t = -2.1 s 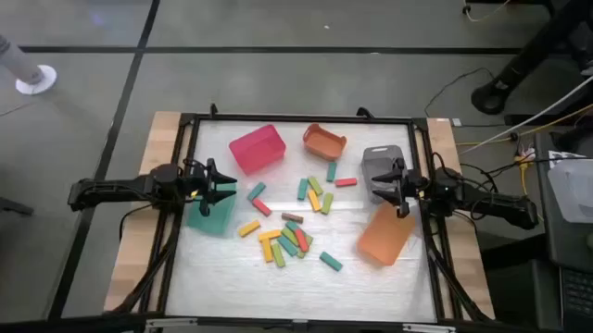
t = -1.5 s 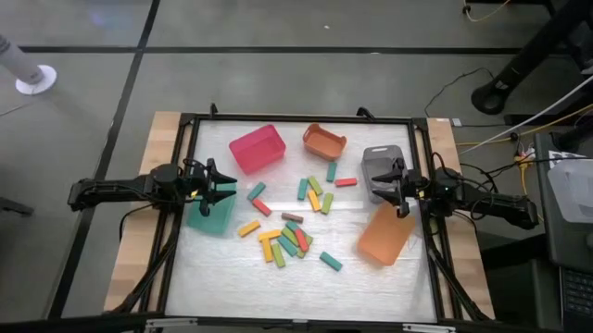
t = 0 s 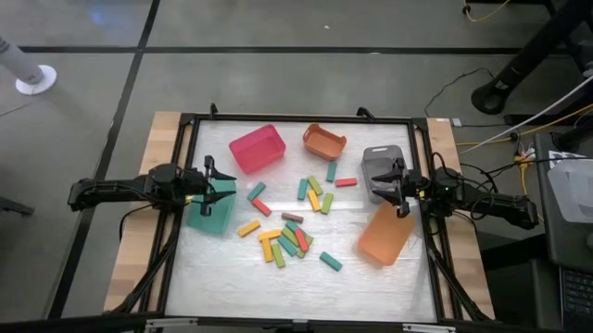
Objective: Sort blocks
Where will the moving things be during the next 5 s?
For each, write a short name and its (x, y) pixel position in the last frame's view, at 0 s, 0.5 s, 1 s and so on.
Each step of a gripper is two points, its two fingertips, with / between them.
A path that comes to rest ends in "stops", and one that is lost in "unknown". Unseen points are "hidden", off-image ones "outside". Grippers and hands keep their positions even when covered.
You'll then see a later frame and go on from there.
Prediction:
teal block: (256, 191) (256, 191) (256, 191) (256, 191) (256, 191) hidden hidden hidden hidden (261, 151) (261, 151)
robot's left gripper: (237, 179)/(236, 191) (224, 158)/(225, 169) (241, 148)/(244, 157) (256, 169)/(260, 177) (253, 179)/(259, 185) (254, 186)/(259, 193) (254, 188)/(257, 192) (275, 180)/(277, 185) (273, 144)/(275, 149) (256, 142)/(259, 147) (258, 144)/(260, 149)
robot's right gripper: (372, 191)/(371, 179) (372, 190)/(371, 179) (372, 186)/(372, 175) (371, 186)/(372, 175) (371, 186)/(372, 175) (371, 186)/(372, 175) (372, 186)/(372, 175) (374, 183)/(374, 172) (371, 174)/(373, 163) (345, 162)/(350, 153) (325, 162)/(334, 156)

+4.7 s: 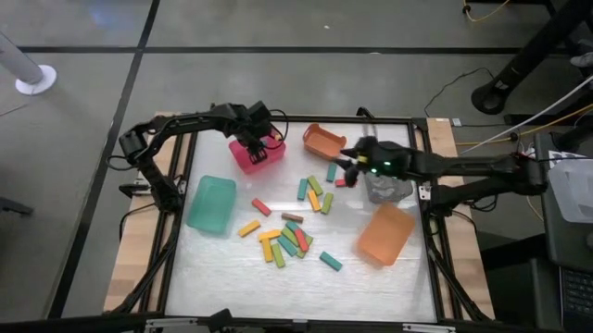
teal block: (332, 172) hidden hidden hidden hidden hidden hidden (271, 144) (266, 145) (262, 145) (258, 145)
robot's left gripper: (257, 144)/(259, 149) (257, 144)/(259, 149) (257, 139)/(261, 148) (257, 139)/(261, 148) (257, 139)/(261, 148) (257, 139)/(261, 148) (254, 130)/(258, 139) (246, 123)/(251, 132) (241, 128)/(247, 137) (249, 145)/(253, 154) (258, 183)/(256, 193)
robot's right gripper: (333, 159)/(340, 152) (323, 167)/(333, 162) (327, 166)/(337, 163) (328, 170)/(339, 169) (327, 174)/(337, 173) (326, 173)/(331, 172) (294, 158)/(298, 155) (267, 145)/(271, 140) (265, 145)/(271, 137) (279, 146)/(285, 136) (307, 156)/(311, 145)

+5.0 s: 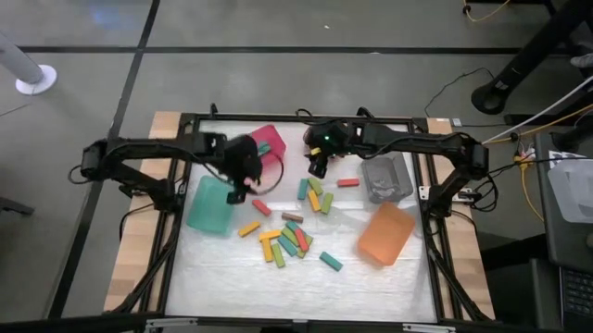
red block: (261, 206) (261, 206) (261, 206) hidden hidden hidden hidden (219, 212) stops
robot's left gripper: (258, 183)/(256, 193) (265, 198)/(260, 208) (264, 201)/(259, 211) (268, 205)/(263, 214) (268, 207)/(265, 211) (260, 195)/(258, 200) (217, 197)/(216, 202) (208, 199)/(207, 208) (207, 198)/(207, 209) (213, 197)/(212, 209) (234, 195)/(235, 206)
robot's right gripper: (307, 156)/(311, 145) (314, 158)/(318, 147) (314, 159)/(318, 148) (314, 159)/(318, 148) (312, 162)/(316, 151) (305, 187)/(310, 176) (303, 199)/(309, 189) (308, 200)/(316, 192) (311, 205)/(320, 198) (313, 203)/(317, 200) (316, 199)/(320, 195)

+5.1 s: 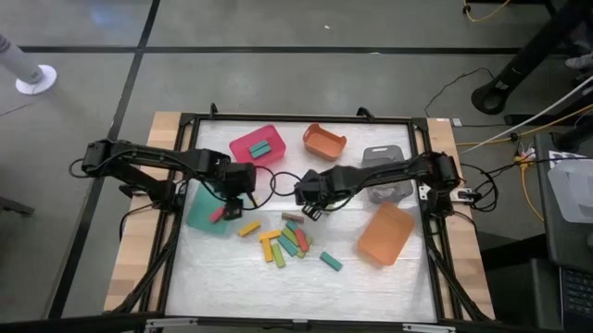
robot's left gripper: (244, 194)/(245, 205) (273, 191)/(273, 203) (284, 208)/(283, 220) (285, 208)/(282, 220) (285, 207)/(281, 219) (283, 195)/(281, 207) (281, 183)/(283, 194) (280, 182)/(284, 192) (280, 183)/(285, 192) (280, 183)/(285, 192) (283, 194)/(284, 205)
robot's right gripper: (321, 193)/(324, 189) (354, 169)/(358, 164) (387, 168)/(391, 163) (388, 173)/(392, 168) (384, 179)/(388, 174) (379, 177)/(383, 172) (382, 195)/(384, 189) (388, 201)/(389, 194) (399, 165)/(402, 159) (388, 165)/(391, 159) (384, 170)/(390, 161)

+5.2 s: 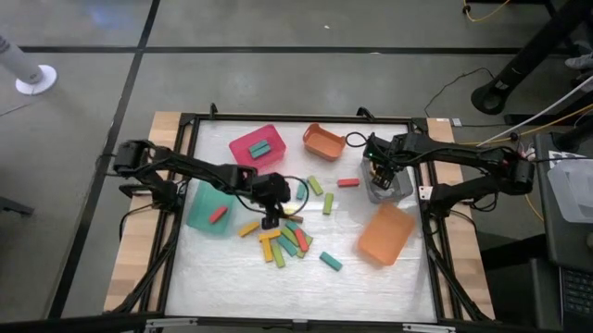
brown block: (292, 217) (292, 217) (292, 217) (313, 205) (334, 192) (335, 192) (335, 194) (362, 219) (382, 229) (382, 240) (382, 243)
robot's left gripper: (287, 202)/(287, 213) (287, 208)/(286, 218) (286, 212)/(286, 214) (308, 204)/(308, 206) (326, 194)/(326, 196) (329, 195)/(329, 198) (328, 197)/(328, 203) (299, 226)/(299, 233) (261, 235)/(264, 242) (251, 222)/(256, 231) (257, 221)/(261, 230)
robot's right gripper: (383, 171)/(390, 160) (382, 174)/(388, 163) (374, 182)/(380, 171) (342, 184)/(344, 172) (338, 201)/(338, 187) (336, 195)/(336, 188) (337, 199)/(337, 195) (368, 223)/(367, 219) (384, 231)/(383, 226) stops

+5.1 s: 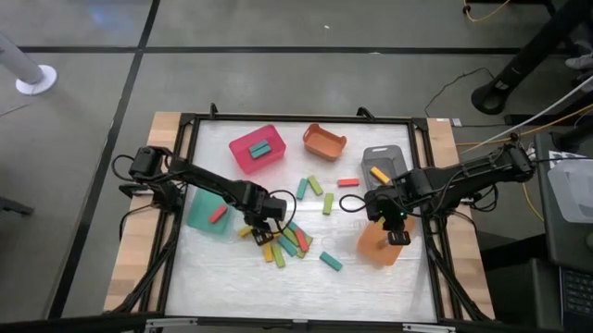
yellow block: (248, 228) (247, 227) (245, 225) (255, 222) (289, 208) (351, 163) hidden hidden hidden hidden hidden
robot's left gripper: (258, 221)/(262, 230) (257, 219)/(262, 228) (251, 217)/(253, 227) (253, 219)/(254, 225) (300, 204)/(302, 207) (352, 152)/(354, 155) (378, 154)/(380, 157) (377, 156)/(382, 163) (361, 147)/(366, 154) (304, 171)/(311, 179) (301, 185)/(308, 192)
robot's right gripper: (384, 230)/(383, 225) (383, 229)/(382, 224) (383, 229)/(382, 224) (381, 229)/(380, 224) (375, 199)/(375, 193) (374, 186)/(376, 180) (374, 186)/(375, 181) (374, 187)/(375, 181) (373, 187)/(374, 181) (367, 185)/(368, 180) (364, 187)/(366, 181)

